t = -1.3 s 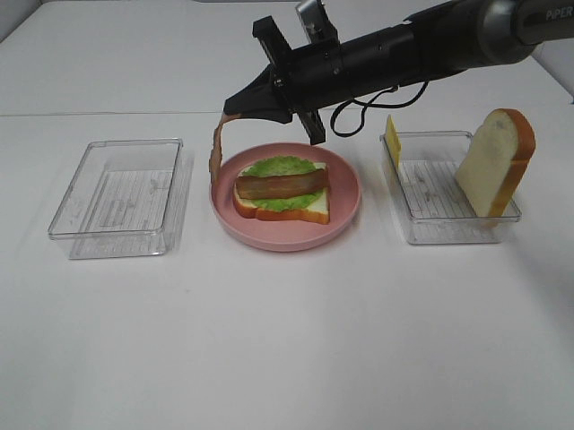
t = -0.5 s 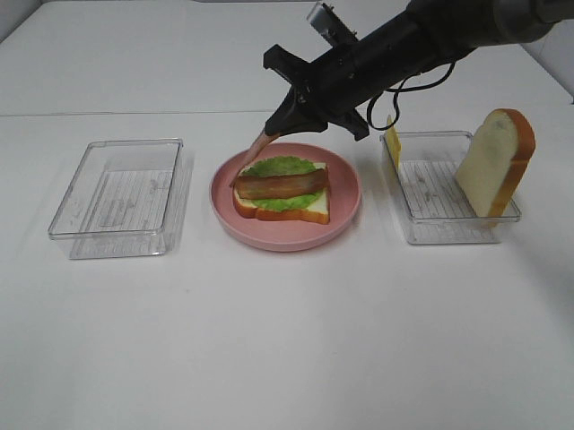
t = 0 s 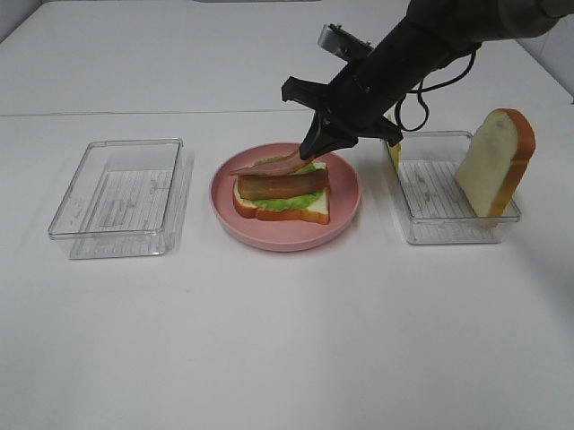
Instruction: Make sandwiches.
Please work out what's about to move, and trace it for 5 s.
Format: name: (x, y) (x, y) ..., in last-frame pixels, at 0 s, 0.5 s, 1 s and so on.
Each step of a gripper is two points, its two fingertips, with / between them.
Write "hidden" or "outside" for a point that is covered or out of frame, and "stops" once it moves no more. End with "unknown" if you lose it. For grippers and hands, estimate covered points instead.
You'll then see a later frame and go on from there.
bacon strip: (274, 167) (277, 173) (280, 179) (283, 185) stops
yellow cheese slice: (393, 146) (393, 146) (393, 146) (393, 146) (393, 146) (393, 146) (392, 139) (387, 113) (383, 87) (319, 102) (246, 138)
black robot gripper: (300, 154)/(305, 159) (322, 132)/(343, 134) (343, 110)/(381, 108) (362, 91)/(416, 87) (362, 118)/(413, 111) (370, 137)/(417, 131) (374, 135)/(409, 131) (376, 106)/(399, 103) (378, 76)/(389, 74) (316, 89)/(322, 89) (245, 124)/(251, 125)

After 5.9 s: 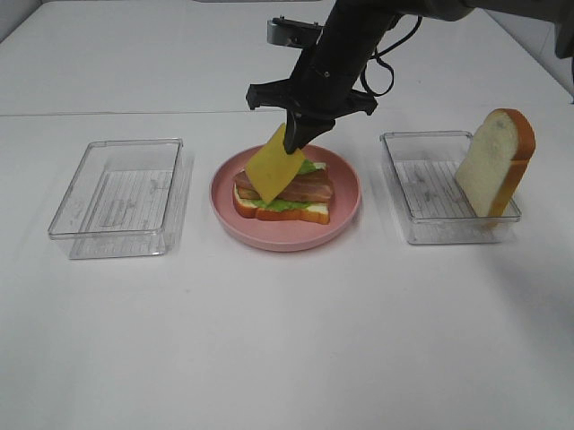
yellow cheese slice: (274, 164) (280, 170) (286, 178) stops
white bread slice: (495, 165) (495, 165) (495, 165) (495, 165) (495, 165) (495, 165) (495, 165) (492, 166) (460, 132) (403, 117) (308, 135)
black robot gripper: (288, 152)/(293, 150) (293, 153)/(318, 147) (299, 153)/(344, 145) (385, 89)/(436, 80) (479, 70)/(538, 67) (479, 107)/(537, 106) (480, 142)/(534, 142) (492, 145)/(519, 137) (467, 109)/(494, 103) (416, 93)/(446, 94) (326, 116)/(351, 125)

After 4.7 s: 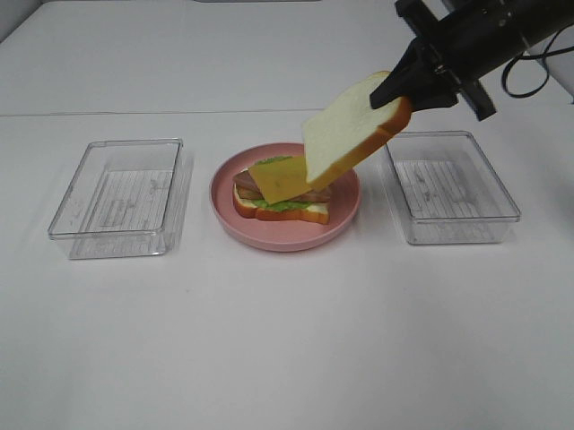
white bread slice: (356, 130) (282, 141) (273, 155) (274, 159) (279, 166) (283, 172) stops
black robot gripper: (372, 107)/(401, 113) (299, 124)/(323, 135) (289, 139)/(311, 153) (296, 142)/(322, 156) (323, 139)/(364, 153) (351, 136)/(407, 149) (462, 97)/(521, 109) outside outside outside outside

